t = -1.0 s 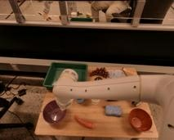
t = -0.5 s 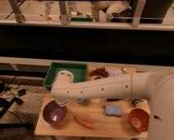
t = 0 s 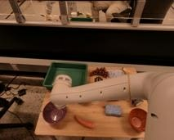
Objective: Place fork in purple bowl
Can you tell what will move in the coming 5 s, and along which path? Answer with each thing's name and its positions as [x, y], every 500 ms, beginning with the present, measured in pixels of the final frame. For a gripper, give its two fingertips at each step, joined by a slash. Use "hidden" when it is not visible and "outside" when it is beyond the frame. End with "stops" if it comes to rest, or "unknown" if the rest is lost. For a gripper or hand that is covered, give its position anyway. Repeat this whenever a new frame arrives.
metal fork: [58, 100] [57, 102] [57, 104] [56, 106] [56, 110] [55, 111] [55, 111] [56, 111] [56, 113] stops
robot's right gripper: [59, 107]/[56, 102] [57, 108]/[54, 104] [57, 109]/[54, 104] [57, 110]/[54, 105] [57, 111]/[55, 106] [58, 111]/[55, 107] [60, 114]/[53, 104] [62, 117]/[51, 101] stops

